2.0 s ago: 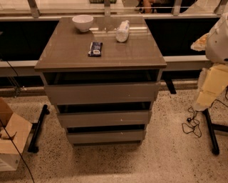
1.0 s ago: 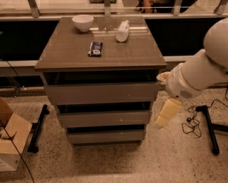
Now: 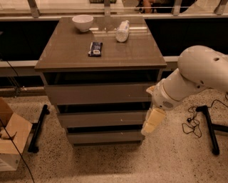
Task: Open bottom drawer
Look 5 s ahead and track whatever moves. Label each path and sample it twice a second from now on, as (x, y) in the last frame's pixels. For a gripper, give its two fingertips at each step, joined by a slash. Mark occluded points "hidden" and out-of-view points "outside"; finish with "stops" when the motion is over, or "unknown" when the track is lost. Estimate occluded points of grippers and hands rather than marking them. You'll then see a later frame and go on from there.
robot gripper: (147, 90)/(144, 134) (138, 96)/(133, 137) (134, 103)/(129, 139) (133, 110)/(128, 141) (131, 114)/(125, 144) (131, 122)/(121, 149) (130, 128)/(119, 153) (131, 130)/(119, 151) (131, 130)/(118, 150) (130, 130)/(116, 149) (128, 129)/(114, 145)

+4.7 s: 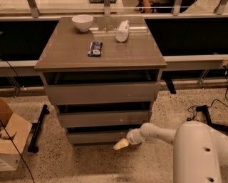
gray drawer: (106, 135) (106, 135) (106, 135) (106, 136) (105, 138) (105, 139) (105, 139) (105, 139) (105, 139) (105, 140) (105, 142)
robot gripper: (129, 130)/(115, 149) (127, 129)/(114, 143) (126, 129)/(114, 140) (123, 132)/(116, 139) (122, 136)/(120, 139) (122, 136)/(120, 139) (124, 135)/(116, 144) (129, 135)/(118, 150) (130, 136)/(121, 153) (127, 142)/(124, 149) (128, 145)/(126, 149)

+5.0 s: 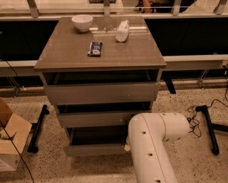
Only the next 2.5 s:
gray drawer: (105, 142) (105, 142) (105, 143) (105, 144) (105, 147) (105, 149)
robot gripper: (128, 145)/(126, 149) (129, 145)/(125, 155) (131, 144)/(124, 161) (132, 146)/(125, 166) (132, 155)/(128, 168) (133, 160)/(131, 169)

